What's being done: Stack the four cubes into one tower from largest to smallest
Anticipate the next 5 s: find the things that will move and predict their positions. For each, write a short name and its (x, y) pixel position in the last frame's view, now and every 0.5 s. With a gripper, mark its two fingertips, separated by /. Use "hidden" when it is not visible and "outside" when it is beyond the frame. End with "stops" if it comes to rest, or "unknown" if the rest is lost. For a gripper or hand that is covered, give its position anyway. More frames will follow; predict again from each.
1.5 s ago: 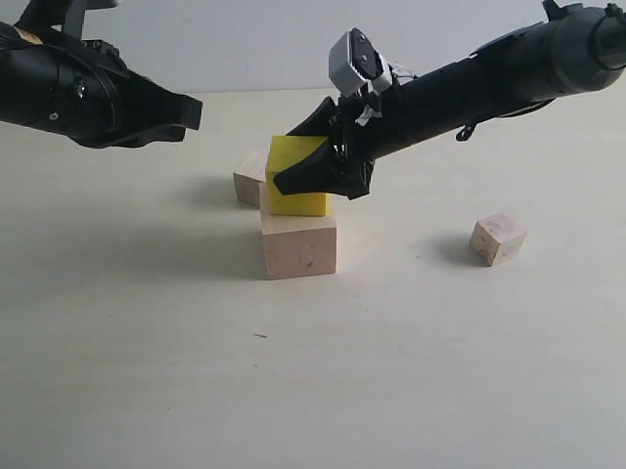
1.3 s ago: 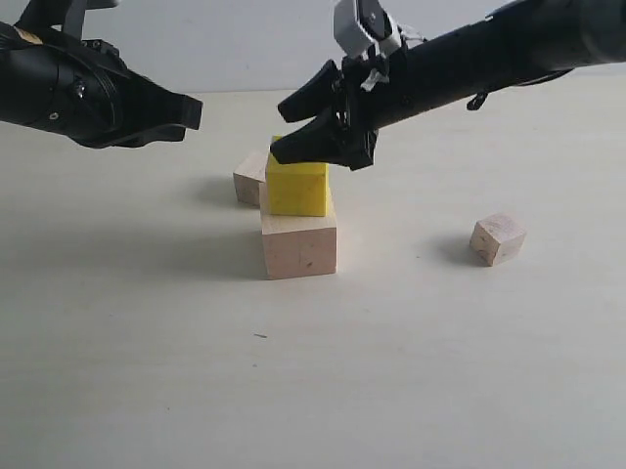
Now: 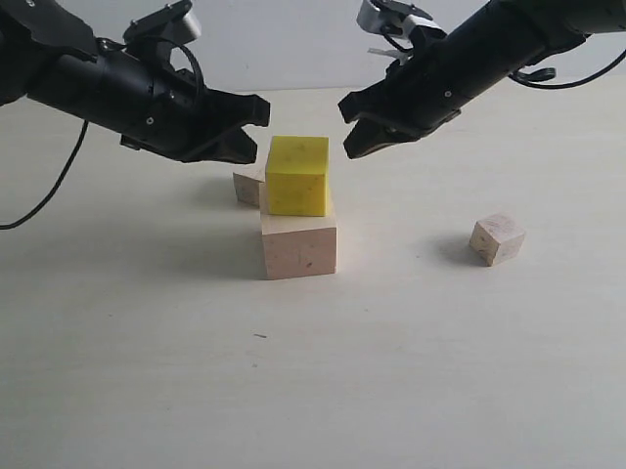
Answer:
medium wooden cube: (259, 180) (259, 180) (259, 180) (259, 180) (259, 180) (259, 180) (259, 180) (259, 180) (259, 180) (255, 180) (234, 178)
robot's left gripper: (253, 153)/(253, 153) (255, 160)/(255, 160) (263, 164)/(263, 164) (264, 164)/(265, 164) (263, 160)/(264, 160) (181, 107)/(182, 106) (184, 101)/(207, 94) (218, 105)/(226, 103) (247, 122)/(247, 122) (266, 155)/(266, 155) (236, 160)/(237, 160)
robot's right gripper: (349, 151)/(350, 151) (335, 154)/(335, 154) (327, 163)/(328, 163) (327, 165)/(327, 165) (332, 166)/(332, 166) (377, 111)/(378, 111) (384, 86)/(384, 86) (424, 85)/(424, 84) (424, 86)/(425, 86) stops

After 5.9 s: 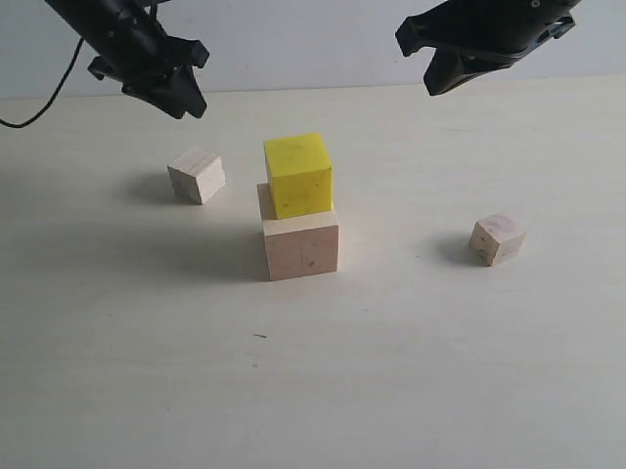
medium wooden cube: (197, 176) (197, 176) (197, 176) (194, 167) (242, 72) (266, 69) (253, 114) (234, 64) (274, 81) (317, 104) (306, 108)
robot's left gripper: (176, 110)/(199, 109) (167, 123)/(210, 137) (172, 147)/(213, 161) (176, 156)/(209, 167) (235, 62)/(263, 66) (276, 74)/(286, 94) (250, 99)/(275, 114) (217, 56)/(273, 57) (248, 79)/(306, 67) (288, 105)/(346, 89) (282, 109)/(340, 94)
robot's right gripper: (428, 87)/(428, 87) (427, 93)/(428, 93) (427, 93)/(427, 93) (428, 94)/(428, 94) (480, 130)/(481, 130) (475, 129)/(476, 129) (450, 129)/(450, 129) (446, 135)/(446, 135) (446, 133)/(447, 133) (453, 113)/(453, 113) (453, 113)/(453, 113)

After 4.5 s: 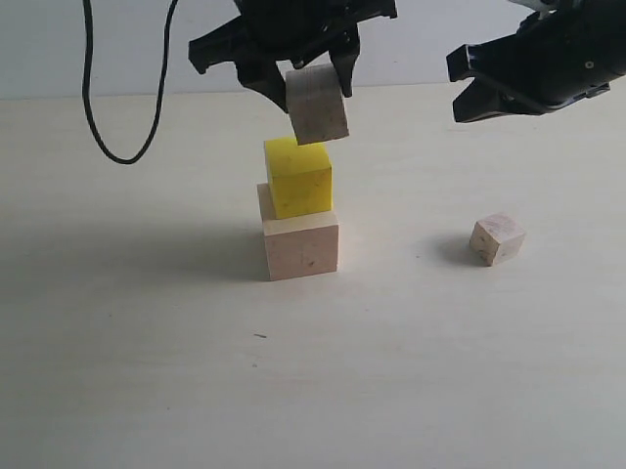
medium wooden cube: (317, 104) (306, 108) (295, 113) (293, 124) (297, 126) (299, 130) (300, 134) stops
robot's left gripper: (288, 105)/(346, 89) (282, 109)/(340, 94) (267, 113)/(325, 99) (266, 124)/(323, 111) (270, 126)/(328, 113) (270, 127)/(332, 113) (252, 69)/(320, 53) (208, 81)/(229, 80) (148, 181)/(149, 181) (136, 215)/(137, 215) (138, 216)/(139, 216)
robot's right gripper: (453, 113)/(453, 113) (453, 113)/(453, 113) (452, 114)/(453, 114) (451, 117)/(452, 117) (451, 118)/(451, 118) (451, 119)/(451, 119) (446, 126)/(447, 126) (409, 174)/(409, 174) (363, 226)/(363, 226) (358, 228)/(358, 229) (345, 229)/(345, 229)

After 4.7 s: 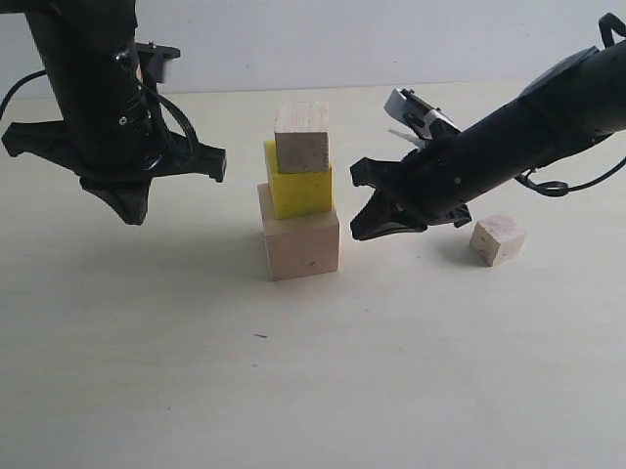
robot's right gripper: (354, 232)/(354, 233) (343, 230)/(343, 230) (328, 241)/(329, 241) (340, 223)/(341, 223) (337, 198)/(337, 198) (336, 196)/(336, 196) (349, 182)/(349, 182) (334, 188)/(334, 188) (326, 189)/(326, 189) (337, 151)/(337, 151) (332, 129)/(332, 129)

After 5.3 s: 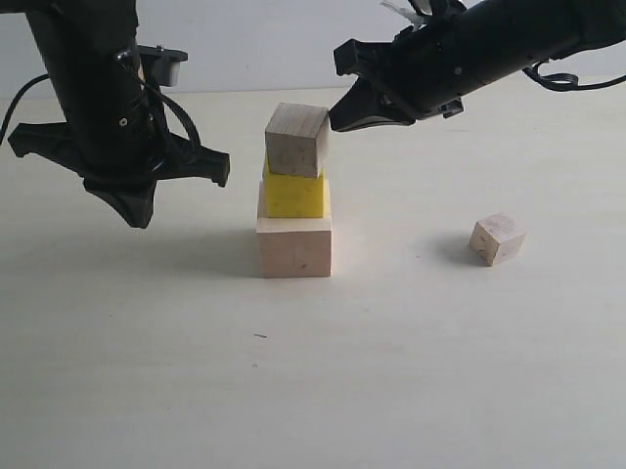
robot's left gripper: (143, 220)/(144, 220) (143, 220)/(144, 220) (143, 220)/(144, 220) (143, 220)/(144, 220) (143, 220)/(144, 220) (143, 220)/(144, 220) (143, 220)/(144, 220) (141, 222)/(142, 222) (93, 231)/(93, 232) (83, 247)/(84, 247) (79, 255)/(80, 256)
robot's right gripper: (330, 122)/(330, 122) (339, 131)/(339, 131) (328, 127)/(329, 127) (324, 123)/(325, 123) (322, 119)/(322, 119) (318, 113)/(318, 114) (382, 93)/(382, 93) (468, 152)/(472, 151) (480, 187)/(518, 172) (490, 210)/(538, 192) (478, 223)/(525, 216)

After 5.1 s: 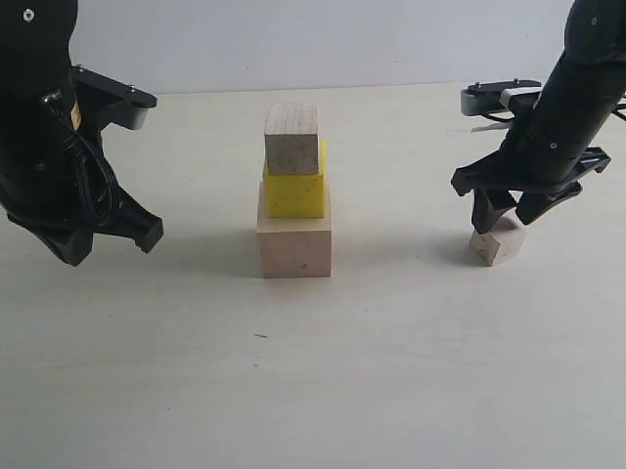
small wooden cube: (498, 239) (498, 239) (499, 240) (492, 179) (468, 23) (383, 40) (318, 32) (308, 39) (295, 47) (292, 66) (288, 84)
robot's left gripper: (79, 255)/(80, 256) (79, 255)/(80, 256) (80, 256)/(81, 256) (82, 257)/(83, 258) (72, 213)/(73, 213) (81, 192)/(82, 192) (90, 196)/(91, 196) (91, 196)/(92, 196) (96, 189)/(97, 189) stops
robot's right gripper: (477, 228)/(523, 221) (475, 244)/(519, 236) (479, 242)/(514, 234) (501, 184)/(538, 175) (459, 22)/(474, 7) (372, 46)/(384, 24) (306, 39)/(317, 12) (301, 42)/(311, 15) (285, 56)/(295, 29) (279, 77)/(288, 49) (275, 94)/(283, 68)

